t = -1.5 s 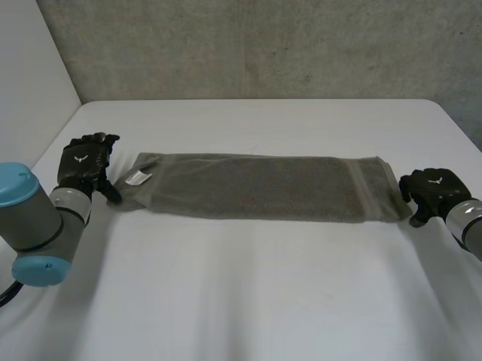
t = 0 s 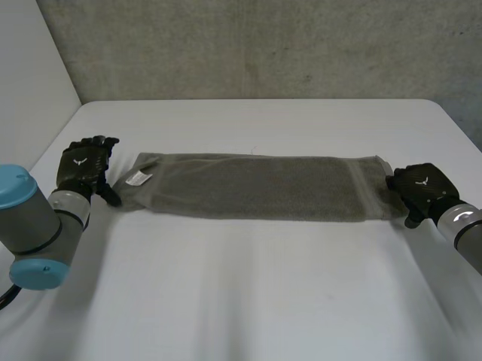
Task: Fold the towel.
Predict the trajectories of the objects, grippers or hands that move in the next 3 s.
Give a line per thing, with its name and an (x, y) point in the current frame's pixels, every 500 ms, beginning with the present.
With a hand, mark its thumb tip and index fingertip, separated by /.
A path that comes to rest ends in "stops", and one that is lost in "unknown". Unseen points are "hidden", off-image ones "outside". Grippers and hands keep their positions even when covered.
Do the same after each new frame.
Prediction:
gray towel: (264, 187) (274, 189) (284, 191) (274, 195) (252, 200) (250, 199) (222, 200)
left robot hand: (118, 204)/(117, 141) (118, 190)/(118, 122) (118, 176)/(118, 102) (144, 186)/(148, 112) (187, 210)/(199, 140) (188, 204)/(200, 131) (159, 173)/(161, 90)
right robot hand: (408, 225)/(392, 190) (371, 187)/(356, 157) (335, 148)/(321, 124) (322, 168)/(307, 140) (326, 227)/(307, 189) (336, 219)/(322, 193) (217, 231)/(198, 211)

